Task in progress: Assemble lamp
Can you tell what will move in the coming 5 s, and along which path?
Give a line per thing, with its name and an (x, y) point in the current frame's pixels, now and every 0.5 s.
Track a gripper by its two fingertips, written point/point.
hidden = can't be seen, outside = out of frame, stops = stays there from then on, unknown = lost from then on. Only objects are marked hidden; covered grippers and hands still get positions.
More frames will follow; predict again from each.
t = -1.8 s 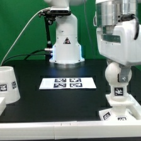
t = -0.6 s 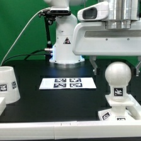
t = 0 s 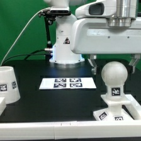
white lamp bulb: (115, 80) (117, 80) (116, 80) (118, 81) (118, 81) (118, 80) (119, 80) (121, 80) (121, 81) (121, 81) (120, 80)
white lamp base: (115, 111) (115, 111) (115, 111) (117, 112) (118, 112) stops
gripper: (99, 73)/(127, 72) (106, 75)/(129, 72) (105, 75)/(125, 72) (104, 74)/(127, 74) (107, 72)/(131, 76) (109, 72)/(129, 76) (116, 71)/(127, 77) (119, 71)/(129, 77) (110, 71)/(134, 76) (106, 72)/(136, 75) (103, 73)/(133, 74)

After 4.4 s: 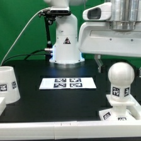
white lamp bulb: (121, 81) (120, 80) (120, 81) (116, 80) (118, 80) (118, 80) (118, 80) (118, 80) (119, 81) (121, 80) (121, 80)
white lamp base: (119, 112) (119, 112) (119, 112) (116, 111) (116, 111) (116, 111) (116, 111) (117, 112) (118, 112) (119, 111) (118, 111)
gripper: (106, 72)/(135, 75) (103, 73)/(133, 74) (104, 75)/(133, 72) (101, 75)/(126, 72) (106, 77)/(127, 72) (117, 79)/(127, 72) (116, 78)/(123, 73) (111, 77)/(128, 74) (104, 76)/(128, 75) (108, 75)/(133, 78) (111, 74)/(131, 79)

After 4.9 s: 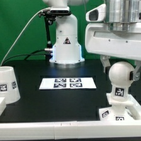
gripper: (111, 74)/(132, 78) (110, 73)/(127, 79) (106, 68)/(128, 74) (103, 59)/(126, 64) (94, 52)/(118, 55) (73, 41)/(96, 41) (63, 44)/(84, 45) (40, 45)/(58, 46) (29, 50)/(48, 51) (18, 59)/(37, 60) (7, 65)/(26, 67)

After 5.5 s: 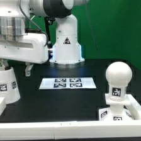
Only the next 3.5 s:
white lamp bulb: (119, 80) (119, 80) (119, 80) (119, 80) (119, 80) (117, 80) (115, 80) (115, 79)
white lamp base: (117, 111) (117, 111) (117, 111) (117, 111) (117, 111) (115, 111) (113, 111) (113, 110)
white lamp shade: (5, 85) (11, 83) (34, 67) (63, 48) (84, 35) (100, 39) (111, 57) (115, 70)
gripper: (7, 72)/(26, 75) (14, 74)/(19, 74) (40, 62)/(41, 62) (64, 39)/(65, 39) (78, 28)/(80, 28) (111, 14)/(113, 13) (121, 39)/(123, 38) (126, 57)/(128, 56)

